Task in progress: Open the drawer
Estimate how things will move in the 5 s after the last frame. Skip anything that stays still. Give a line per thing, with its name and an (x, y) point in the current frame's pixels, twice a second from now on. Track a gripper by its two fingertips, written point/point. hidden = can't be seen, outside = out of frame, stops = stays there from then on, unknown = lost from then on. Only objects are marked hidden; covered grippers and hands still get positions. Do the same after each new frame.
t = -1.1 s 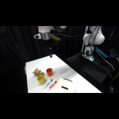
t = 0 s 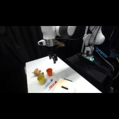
gripper: (51, 59)/(55, 63) (53, 62)/(57, 67) (57, 66)/(61, 70) (59, 68)/(64, 73) (61, 71)/(65, 76) (63, 74)/(67, 79) (63, 75)/(67, 80) (63, 76)/(67, 81) (63, 76)/(67, 81) (64, 77)/(68, 82) (64, 77)/(68, 82)

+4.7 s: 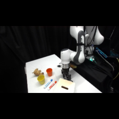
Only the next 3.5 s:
wooden drawer with red front and black handle: (66, 86) (66, 86) (66, 84) (67, 81) (67, 80) stops
gripper: (64, 77)/(68, 82) (64, 77)/(68, 82) (63, 75)/(67, 80) (64, 73)/(67, 77) (64, 70)/(67, 74) (64, 68)/(66, 72) (64, 65)/(67, 68) (61, 60)/(65, 64)

